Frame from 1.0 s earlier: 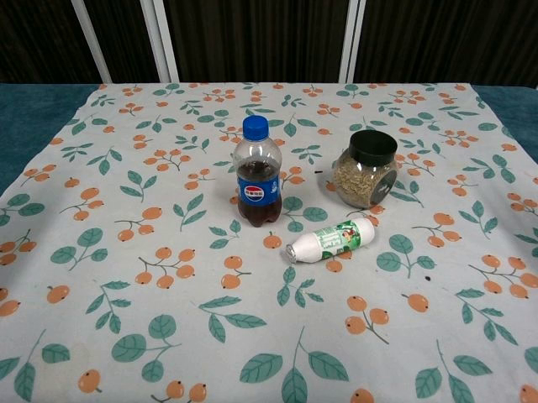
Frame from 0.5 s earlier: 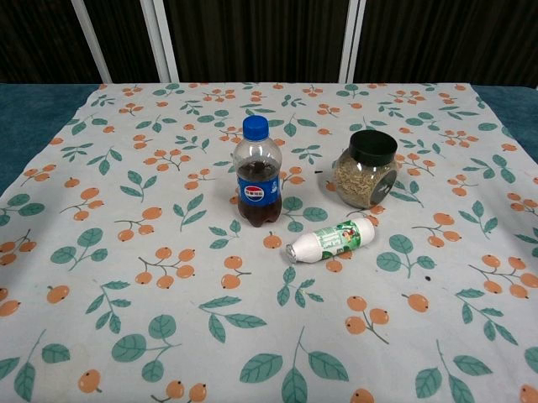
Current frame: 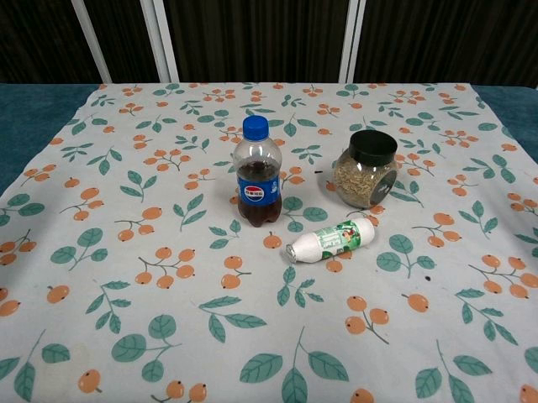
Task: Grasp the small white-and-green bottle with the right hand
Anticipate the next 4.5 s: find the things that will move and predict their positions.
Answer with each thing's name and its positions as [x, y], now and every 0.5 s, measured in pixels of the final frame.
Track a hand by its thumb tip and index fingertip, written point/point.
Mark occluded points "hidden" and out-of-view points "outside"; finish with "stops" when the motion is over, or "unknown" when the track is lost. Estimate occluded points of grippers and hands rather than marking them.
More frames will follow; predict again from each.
small white-and-green bottle: [332, 240] [332, 240] [332, 240] [332, 240] [332, 240] [332, 241] [335, 247] [336, 252] [338, 234] [340, 205]
five-fingered robot hand: outside outside [478, 267]/[425, 186] [398, 255]/[355, 192] [348, 255]/[308, 201] [337, 260]/[311, 227] [343, 263]/[323, 235] [344, 266]/[328, 239] [346, 247]/[332, 218] [346, 217]/[335, 186]

